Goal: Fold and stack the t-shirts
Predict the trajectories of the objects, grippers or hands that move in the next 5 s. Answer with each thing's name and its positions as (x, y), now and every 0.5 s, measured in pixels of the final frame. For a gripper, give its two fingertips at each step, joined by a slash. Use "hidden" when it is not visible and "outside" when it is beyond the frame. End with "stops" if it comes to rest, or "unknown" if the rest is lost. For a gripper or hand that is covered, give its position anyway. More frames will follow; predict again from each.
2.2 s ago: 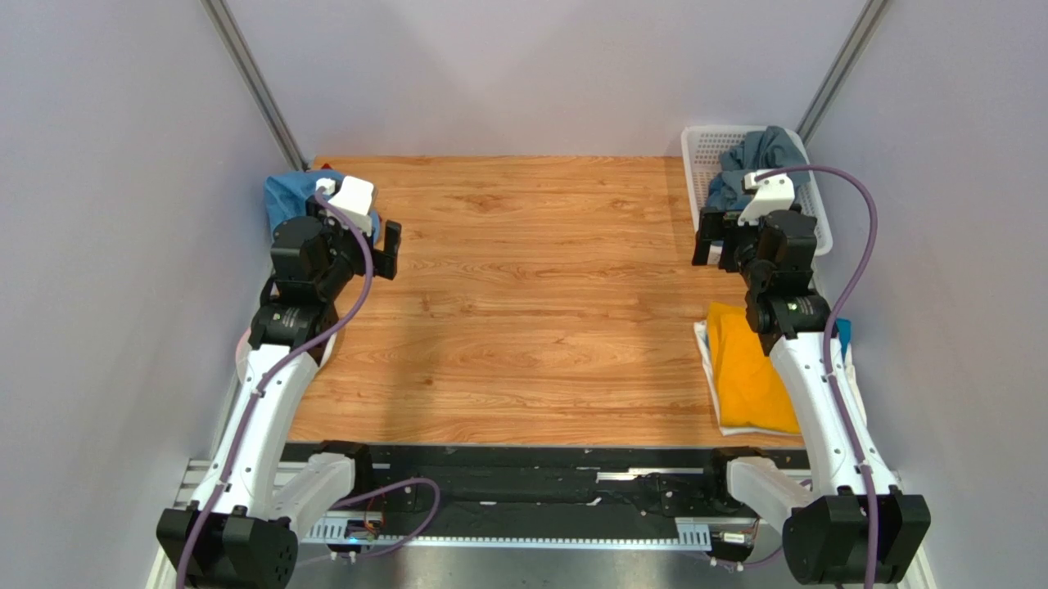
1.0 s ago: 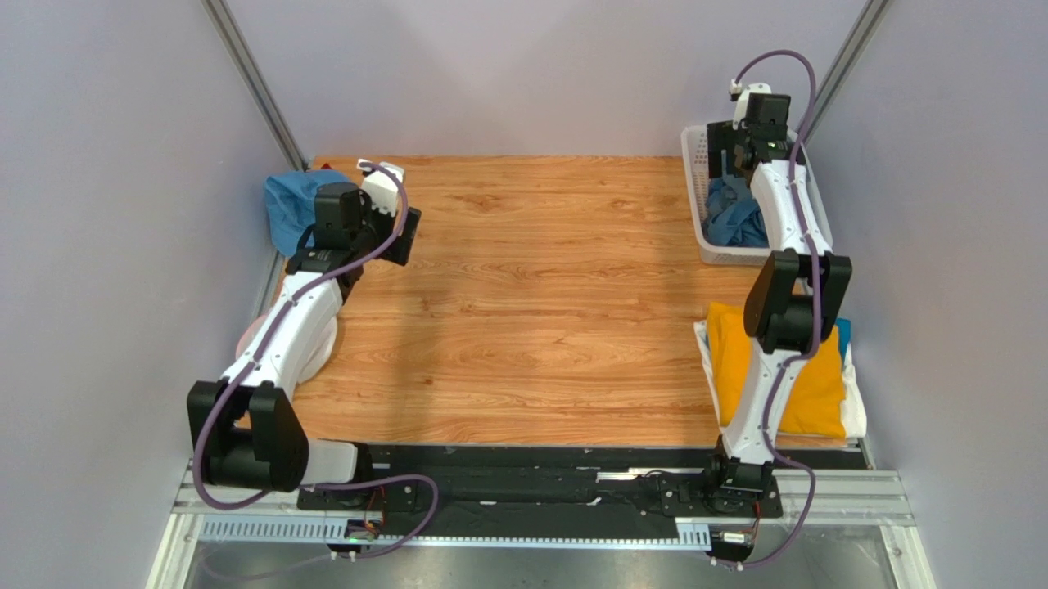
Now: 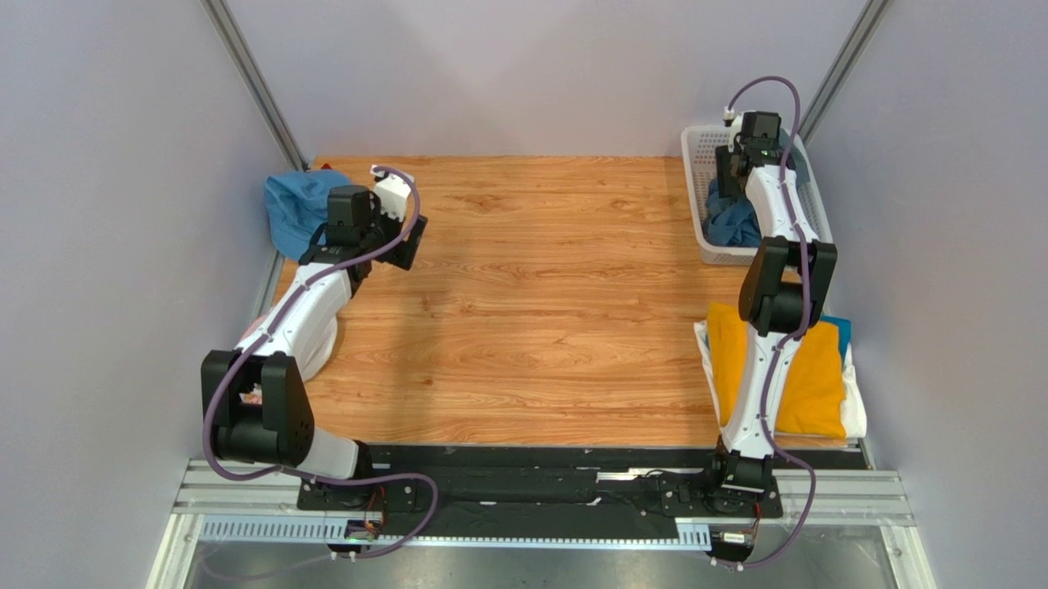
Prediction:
slate grey t-shirt: (760, 170) (751, 161) (739, 145) (675, 182) (609, 231) (559, 263) (564, 253) (570, 212) (551, 199) (533, 230) (513, 300)
white plastic basket: (755, 193) (755, 193) (755, 193) (743, 197) (729, 203) (692, 219) (681, 224) stops
dark blue t-shirt: (752, 214) (752, 214) (752, 214) (743, 219) (731, 226) (698, 241) (688, 245) stops
robot's left gripper: (370, 229)/(411, 246) (370, 230)/(411, 247) (363, 220)/(406, 238) (352, 215)/(398, 234) (333, 215)/(382, 230) (314, 210)/(365, 221) (311, 217)/(362, 227) (323, 223)/(372, 232) (331, 235)/(377, 245) (321, 234)/(369, 242) (306, 230)/(355, 234)
robot's right gripper: (731, 193)/(752, 191) (742, 191)/(742, 191) (752, 81)/(752, 81) (635, 142)/(635, 142) (486, 228)/(486, 228) (427, 290)/(427, 290) (477, 202)/(477, 202) (526, 78)/(526, 78) (528, 17)/(528, 17) (483, 86)/(483, 86) (417, 226)/(417, 226)

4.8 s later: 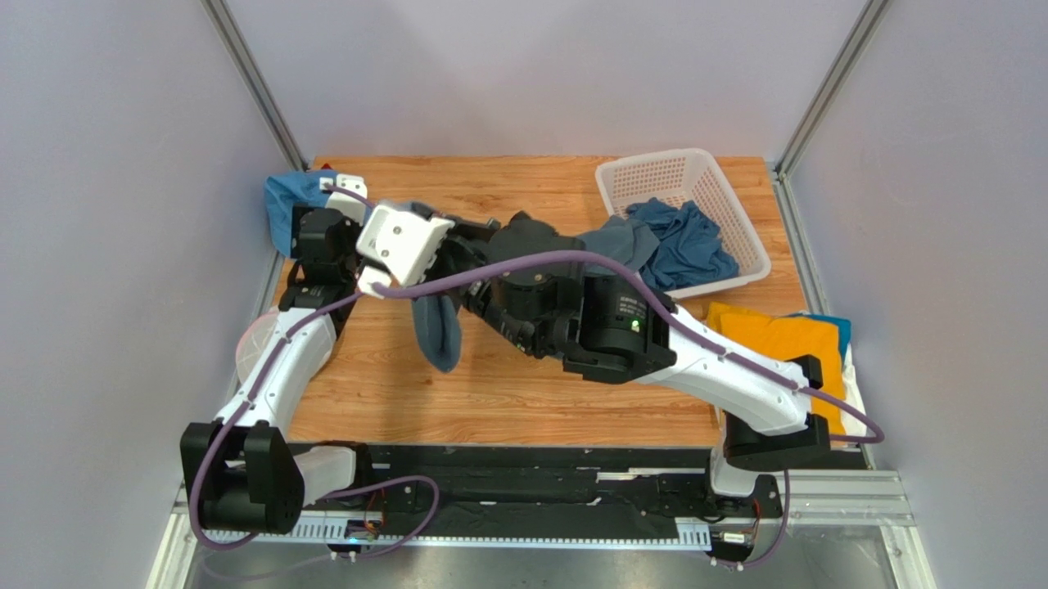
slate grey t-shirt: (521, 286) (496, 330) (506, 325) stops
white plastic basket: (681, 224) (681, 224) (681, 224) (681, 224) (682, 222) (697, 208) (735, 208) (762, 210) (782, 213) stops
dark blue t-shirt: (681, 242) (681, 242) (681, 242) (681, 242) (683, 240) (699, 224) (731, 222) (755, 222) (776, 224) stops
robot's left gripper: (309, 232)/(358, 236) (303, 229)/(353, 234) (306, 232)/(356, 238) (331, 244)/(376, 257) (332, 244)/(376, 259) (333, 247)/(376, 262) (335, 252)/(378, 268) (335, 256)/(377, 272) (335, 256)/(377, 272) (343, 258)/(384, 275) (376, 262)/(410, 283)
robot's right gripper: (417, 206)/(417, 206) (457, 201)/(461, 193) (506, 233)/(540, 196) (577, 236)/(612, 210) (595, 246)/(628, 224) (636, 230)/(640, 229) (671, 224)/(675, 223) (688, 216)/(692, 215) (713, 217)/(716, 216) (698, 226)/(731, 224) (624, 212)/(658, 200)

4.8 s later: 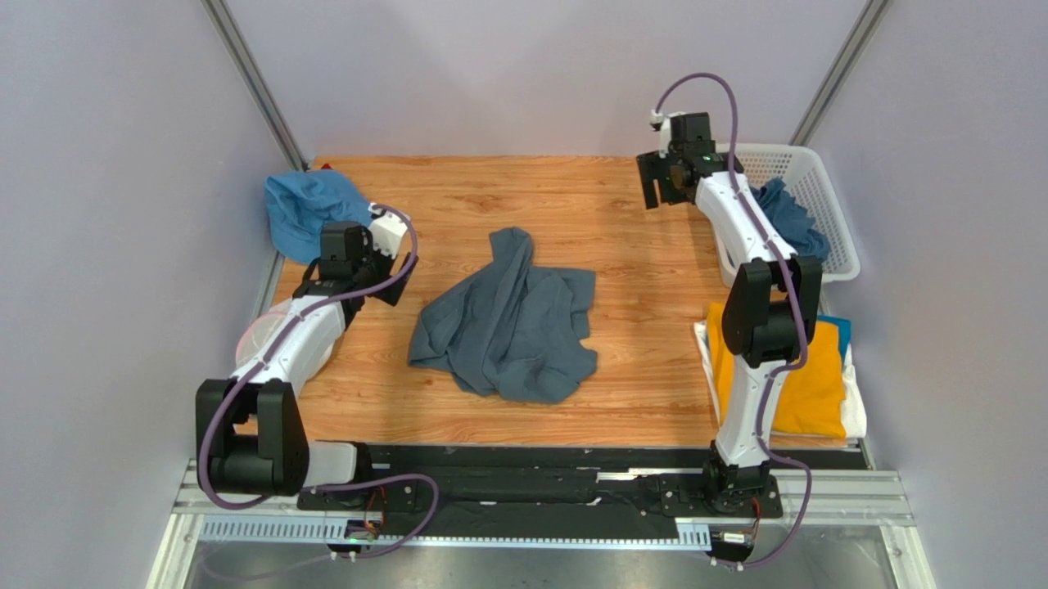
slate grey t-shirt: (508, 324) (508, 324) (508, 324) (508, 324) (508, 324) (510, 318) (486, 297) (425, 236) (420, 240) (417, 237) (408, 226)
robot's left gripper: (359, 262)/(397, 282) (413, 283)/(437, 310) (405, 312)/(428, 341) (410, 334)/(430, 361) (420, 342)/(426, 350) (424, 296)/(424, 296) (394, 225)/(394, 225) (380, 115)/(380, 115) (393, 34)/(393, 34) outside outside
robot's right gripper: (654, 202)/(689, 194) (609, 257)/(637, 243) (612, 272)/(639, 258) (613, 285)/(638, 272) (613, 288)/(637, 275) (611, 293)/(633, 280) (579, 313)/(599, 297) (573, 330)/(591, 315) stops

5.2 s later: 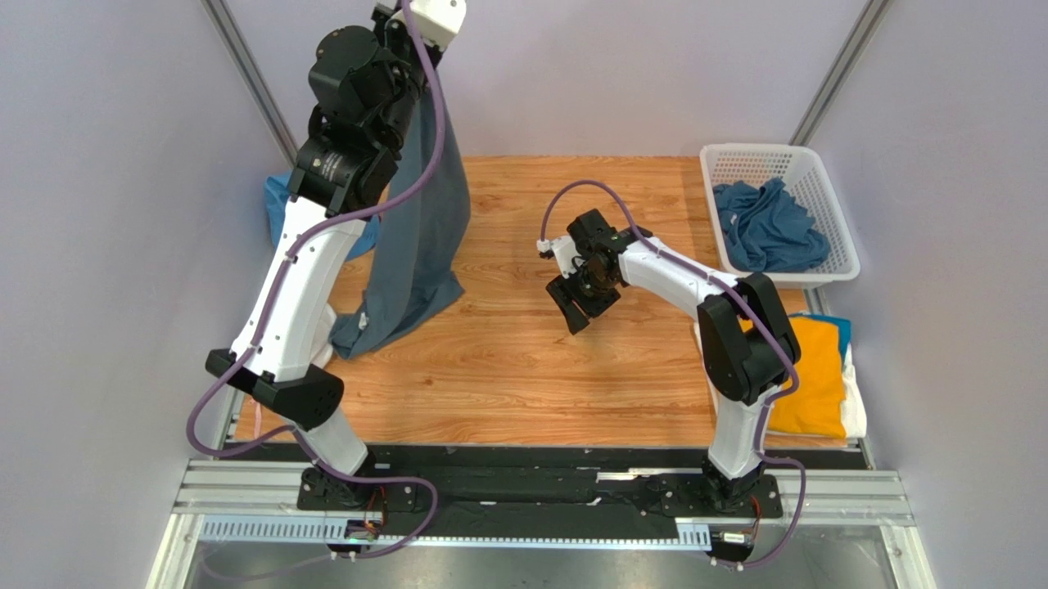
slate grey t-shirt: (409, 229) (450, 270) (461, 288) (481, 298) (488, 311) stops
robot's left gripper: (413, 15)/(413, 15) (500, 123)/(500, 123) (555, 231)/(555, 231) (603, 317)/(607, 348) (579, 299)/(587, 347) (469, 230)/(497, 268) (427, 223)/(459, 255) (416, 221)/(448, 251) (410, 219)/(442, 249) (405, 224)/(431, 251) (409, 226)/(432, 251)
robot's right gripper: (573, 332)/(590, 318) (596, 315)/(616, 303) (662, 243)/(688, 238) (656, 252)/(681, 247) (631, 293)/(654, 284) (603, 331)/(622, 315) (595, 417)/(606, 391) (586, 433)/(594, 405) (584, 420)/(586, 411) (599, 399)/(599, 399) (615, 395)/(615, 395)

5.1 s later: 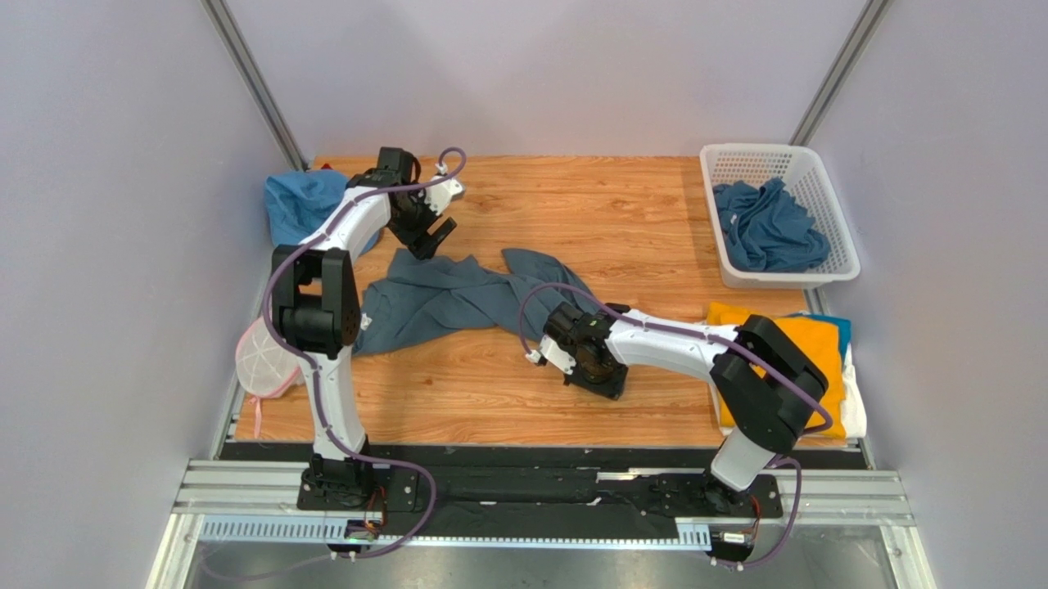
slate grey t-shirt: (481, 309) (481, 309) (481, 309) (481, 309) (481, 309) (467, 290) (478, 256) (495, 209) (491, 174) (475, 184) (496, 214)
robot's left gripper: (410, 232)/(431, 256) (408, 243)/(426, 264) (397, 243)/(414, 260) (400, 251)/(414, 264) (407, 258)/(407, 258) (394, 204)/(394, 204) (370, 159)/(370, 159) (338, 72)/(338, 72) (342, 35)/(342, 35) (212, 32)/(212, 32) outside
robot's right gripper: (614, 395)/(614, 395) (616, 396)/(616, 396) (616, 396)/(616, 396) (616, 396)/(616, 396) (616, 396)/(616, 396) (616, 340)/(616, 340) (665, 209)/(665, 209) (695, 128)/(695, 128) (701, 69)/(701, 69) (791, 82)/(791, 82) (784, 83)/(784, 83)

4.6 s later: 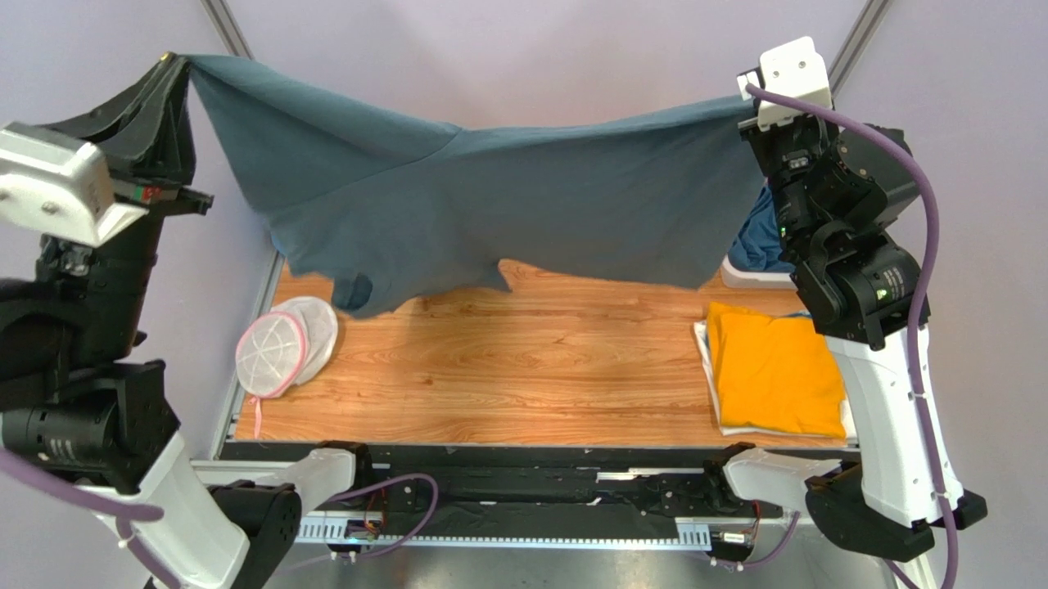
slate grey t-shirt: (467, 196) (507, 221) (506, 149) (506, 111) (534, 242) (536, 267) (536, 287) stops
robot's left gripper: (183, 47)/(183, 47) outside outside (273, 5)/(273, 5) (385, 273)/(385, 273) (395, 343)/(395, 343) (382, 364)/(388, 382) (386, 325)/(398, 351) (426, 211)/(444, 231) (433, 199)/(449, 217) (433, 205)/(445, 224)
robot's right gripper: (792, 97)/(792, 97) (785, 58)/(785, 58) outside (781, 90)/(781, 90) (691, 277)/(691, 277) (686, 340)/(686, 340) (687, 377)/(696, 365) (685, 379)/(702, 355) (658, 282)/(680, 264) (663, 255)/(685, 240) (658, 250)/(680, 234)

